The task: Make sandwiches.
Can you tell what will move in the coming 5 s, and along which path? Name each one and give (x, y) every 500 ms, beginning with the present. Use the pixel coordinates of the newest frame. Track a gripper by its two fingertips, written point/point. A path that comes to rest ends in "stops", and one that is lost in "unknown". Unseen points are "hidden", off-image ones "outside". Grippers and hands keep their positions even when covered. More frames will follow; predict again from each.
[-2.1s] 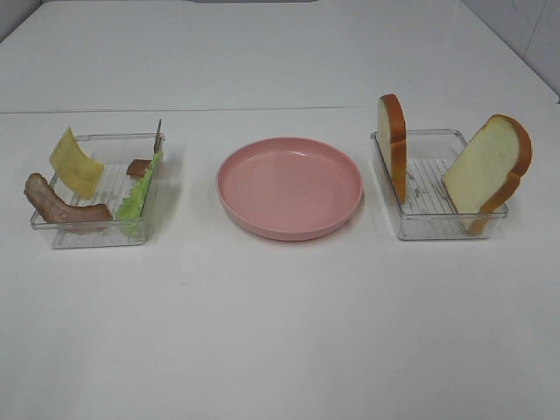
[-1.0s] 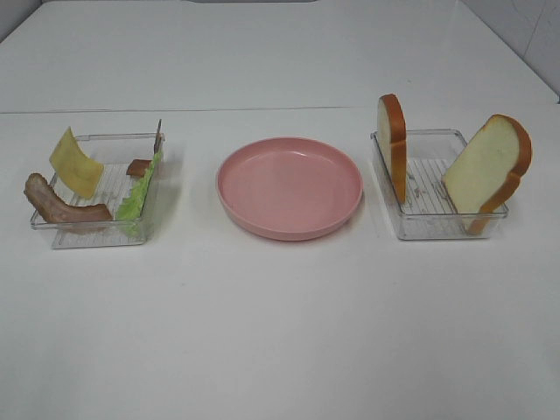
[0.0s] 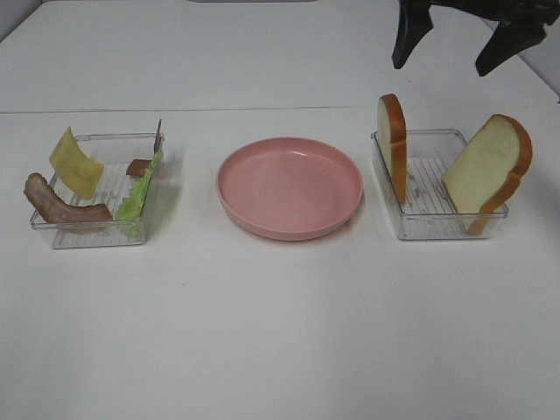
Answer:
white bread slice: (392, 149) (392, 149) (392, 149) (396, 151) (405, 157) (387, 112) (369, 67) (315, 113) (284, 153) (268, 175) (281, 185)
right gripper: (397, 67)/(480, 74) (383, 96)/(458, 102) (369, 124)/(436, 130) (370, 142)/(421, 144) (394, 144)/(418, 140) (377, 96)/(403, 98) (361, 48)/(388, 56) (310, 97)/(335, 108) (281, 138)/(303, 148) (266, 162)/(289, 171) (288, 155)/(332, 165)

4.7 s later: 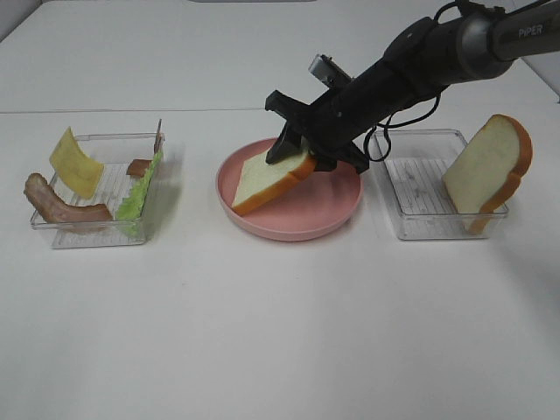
white bread slice: (271, 177) (288, 190) stops
right gripper: (268, 162)/(293, 171) (302, 150)/(359, 162) (388, 115)/(464, 108) (512, 61)/(558, 54) outside outside outside outside outside outside outside

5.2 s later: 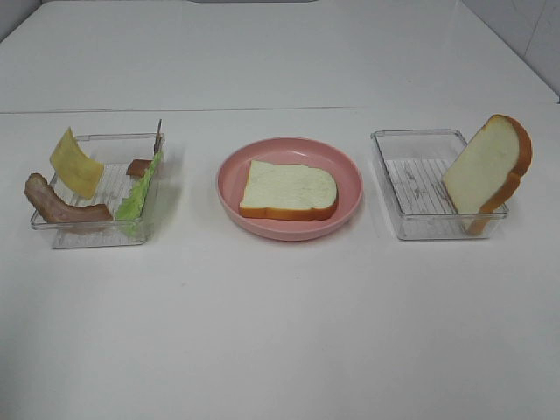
green lettuce leaf: (139, 193) (139, 193) (139, 193) (139, 193) (139, 193) (139, 192) (143, 166) (201, 126) (286, 112) (304, 146) (321, 179)
left gripper: outside outside (33, 140)/(130, 145) (97, 166)/(179, 175) (118, 184)/(177, 192) (143, 184)/(155, 185) (142, 156)/(150, 158) (196, 116)/(202, 118) (281, 104)/(286, 105) (295, 137)/(301, 137) (310, 171)/(316, 170)

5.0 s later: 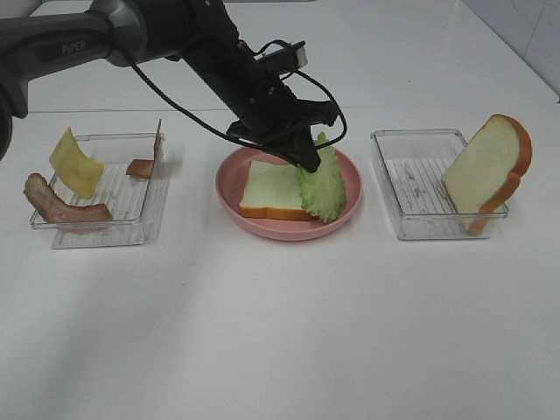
green lettuce leaf: (321, 179) (303, 178) (292, 178) (289, 179) stops
flat bacon strip: (150, 157) (150, 157) (150, 157) (150, 157) (150, 157) (150, 157) (150, 157) (150, 157) (149, 157) (149, 156) (206, 111)
left gripper: (310, 171)/(316, 170) (281, 171)/(287, 171) (268, 171)/(273, 171) (216, 137)/(251, 139) (154, 94)/(226, 98) (131, 109)/(207, 112) (120, 135)/(192, 137) (119, 145)/(182, 146) (138, 146)/(167, 146) (152, 144)/(157, 144) (203, 94)/(208, 93)

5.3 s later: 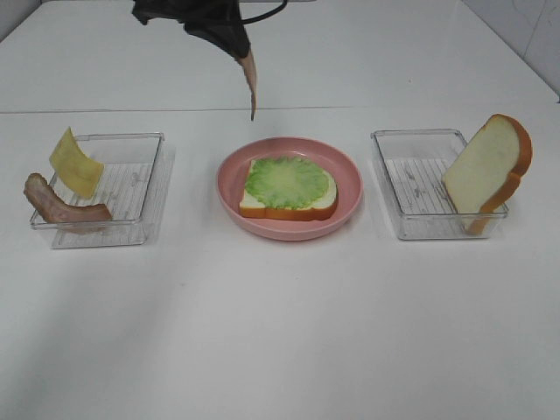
flat bacon strip: (248, 79) (302, 126) (346, 149) (349, 156) (317, 173) (297, 179) (291, 179) stops
left gripper: (241, 57)/(246, 55) (301, 107)/(306, 104) (343, 133)/(349, 129) (332, 143)/(337, 140) (290, 163)/(295, 161) (253, 160)/(280, 165) (225, 146)/(287, 159) (151, 145)/(224, 158) (64, 147)/(144, 159) (0, 156)/(74, 165) (1, 178)/(77, 185)

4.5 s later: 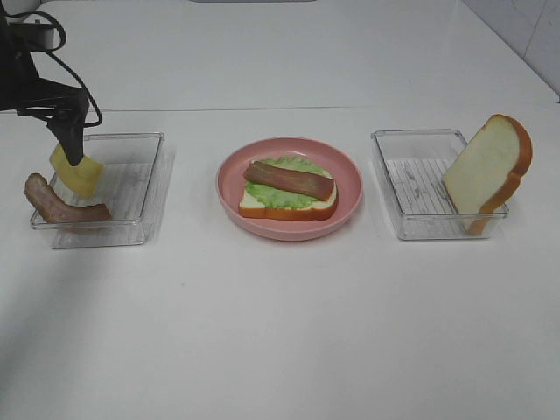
wavy bacon strip: (62, 206) (62, 206) (62, 206) (62, 206) (64, 206) (89, 168) (128, 105) (180, 92) (239, 112) (298, 133) (313, 149)
left gripper: (0, 156)/(74, 165) (1, 178)/(77, 185) (8, 195)/(74, 201) (23, 197)/(60, 199) (35, 194)/(52, 195) (69, 152)/(75, 151) (113, 84)/(120, 81) (169, 70)/(175, 66) (232, 91)/(239, 88) (296, 112)/(302, 109) (311, 133)/(317, 130)

